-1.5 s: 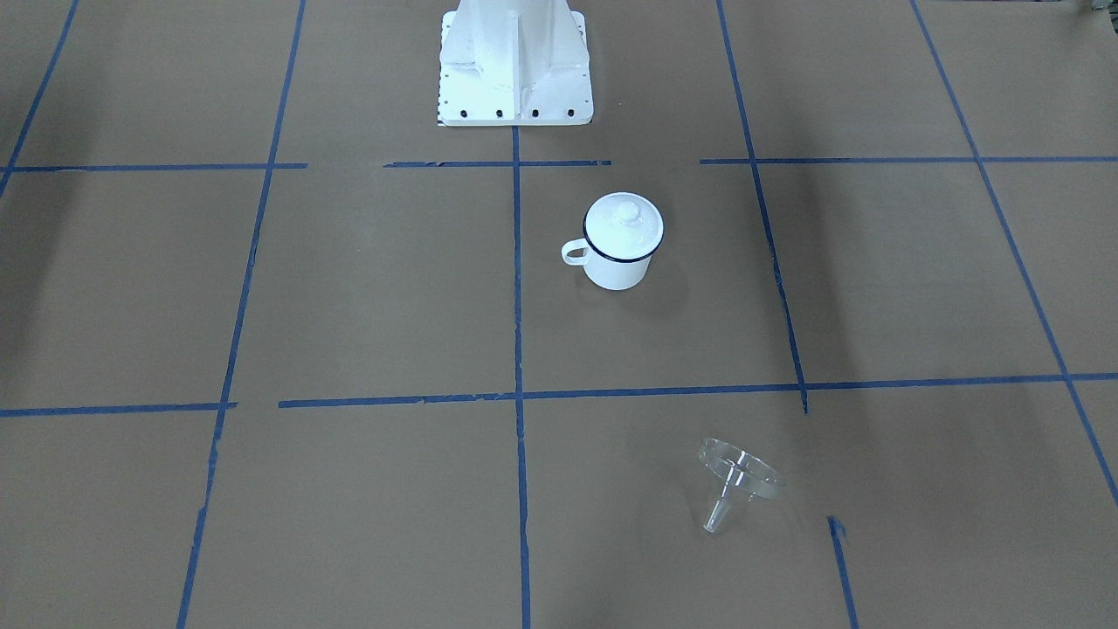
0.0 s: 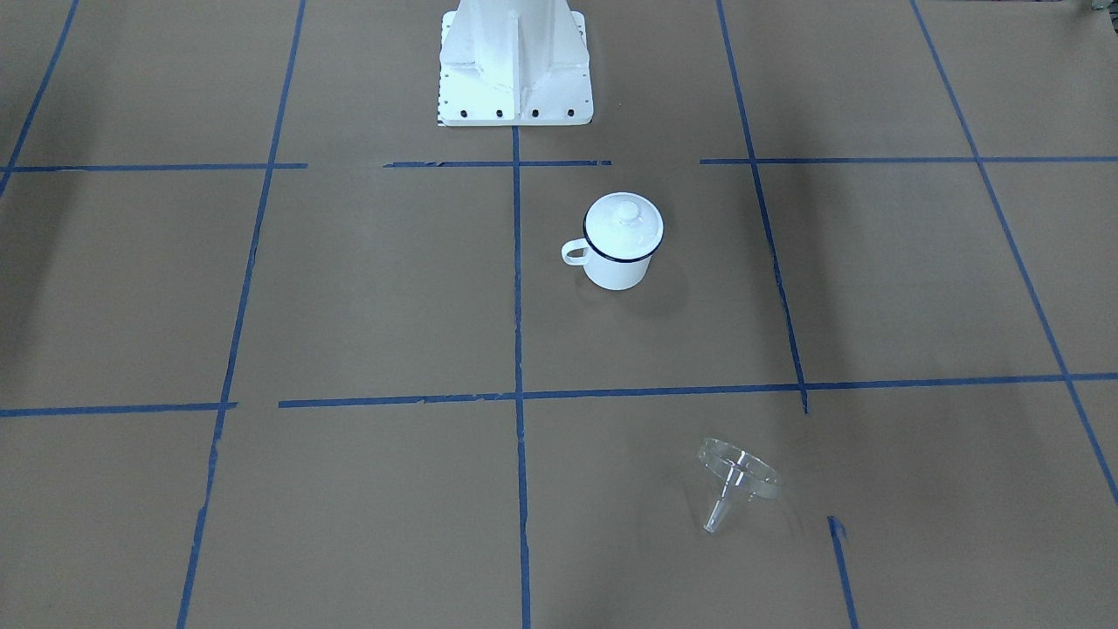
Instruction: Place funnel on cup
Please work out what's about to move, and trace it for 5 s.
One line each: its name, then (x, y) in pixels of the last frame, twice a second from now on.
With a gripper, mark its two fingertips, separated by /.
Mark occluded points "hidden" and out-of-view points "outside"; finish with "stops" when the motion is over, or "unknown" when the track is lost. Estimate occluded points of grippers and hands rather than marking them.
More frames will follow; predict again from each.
white round lid: (624, 224) (624, 224) (624, 224) (624, 224) (624, 224) (624, 224) (624, 224) (624, 224) (633, 217) (648, 206) (663, 195)
robot's left gripper: outside outside (986, 227)/(928, 220) (770, 206)/(709, 212) (680, 196)/(620, 206) (659, 209)/(606, 220) (648, 213)/(599, 222) (642, 214)/(602, 221) (637, 215)/(608, 220) (637, 203)/(613, 207) (676, 176)/(652, 180)

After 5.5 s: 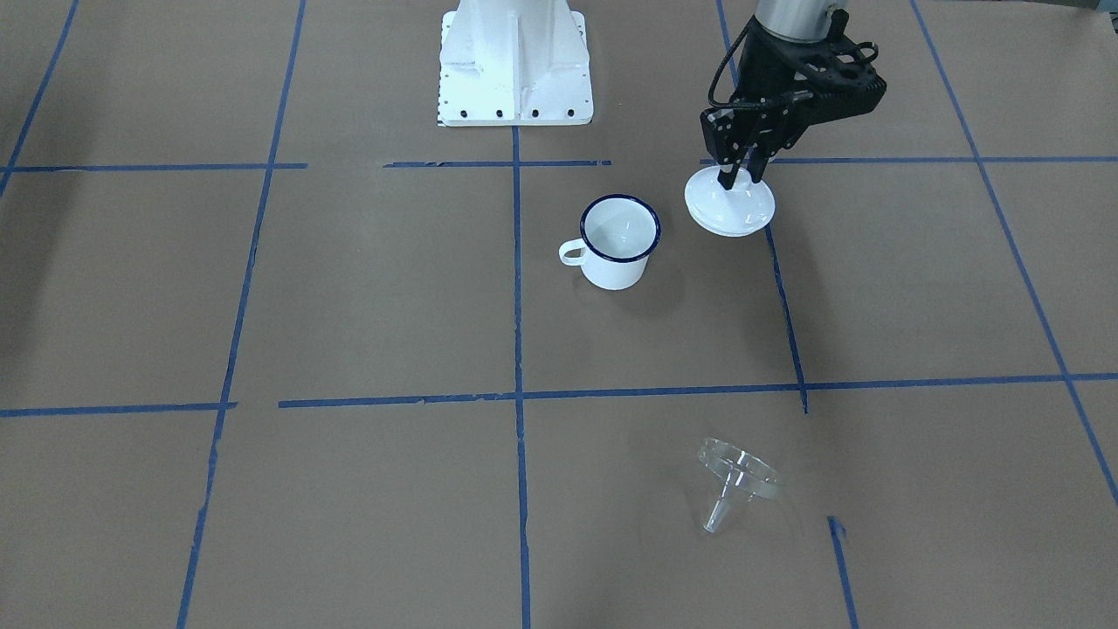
white round lid: (728, 199) (734, 226) (739, 253) (741, 271) stops
robot's left gripper: (746, 182)/(723, 188) (760, 223)/(739, 229) (754, 251)/(735, 257) (756, 261)/(737, 267) (751, 262)/(730, 269) (773, 254)/(728, 271) (790, 348)/(764, 378) (782, 420)/(780, 456) (753, 449)/(750, 482) (744, 459)/(740, 488) (740, 472)/(736, 496)

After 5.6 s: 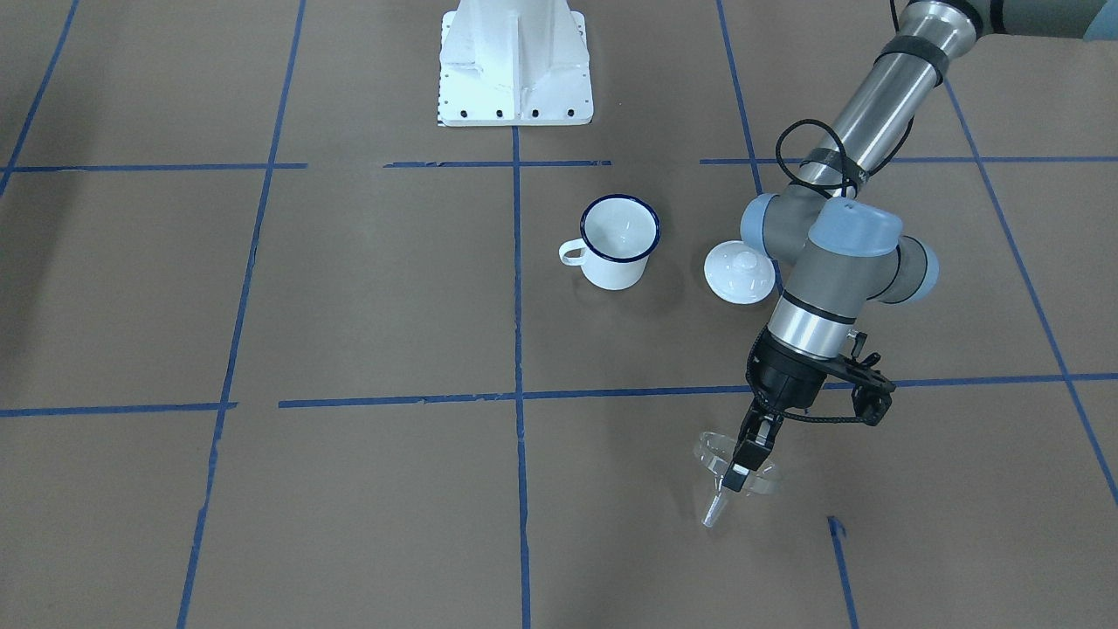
clear funnel: (732, 472) (716, 416) (700, 360) (676, 294) (652, 227) (635, 207) (628, 218) stops
robot's left gripper: (731, 488)/(730, 490) (716, 462)/(715, 465) (686, 361)/(684, 364) (650, 255)/(647, 257) (614, 212)/(611, 214) (603, 223)/(600, 225) (594, 233)/(591, 236) (591, 237)/(589, 239) (591, 241)/(589, 243) stops

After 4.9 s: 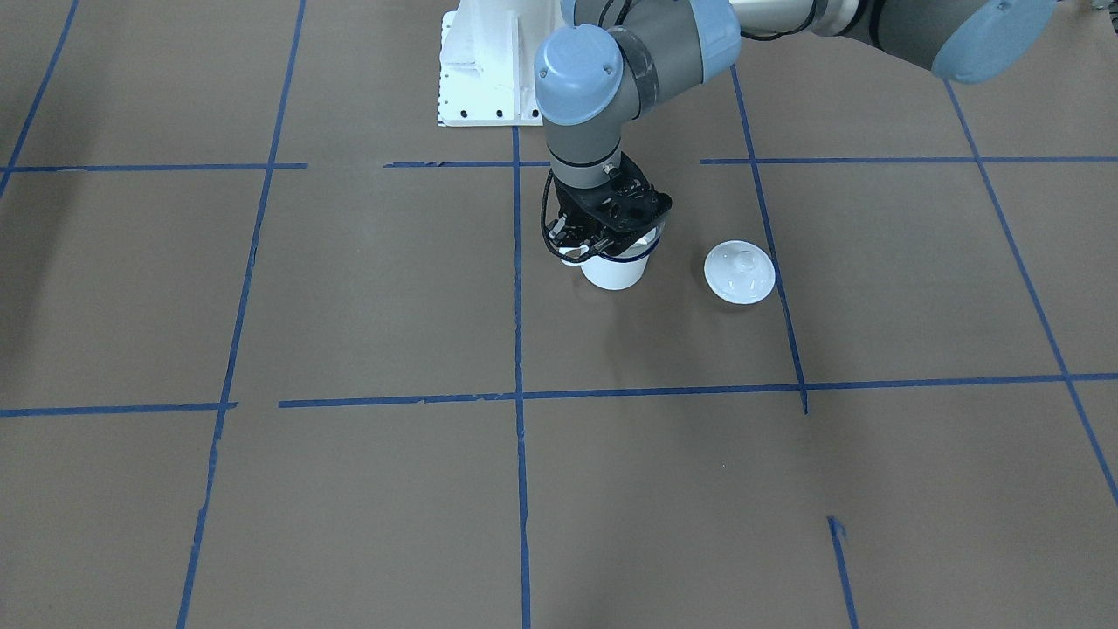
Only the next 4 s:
robot's left gripper: (594, 243)/(589, 247) (611, 230)/(575, 256) (689, 240)/(639, 264) (895, 273)/(820, 286) outside outside outside outside outside

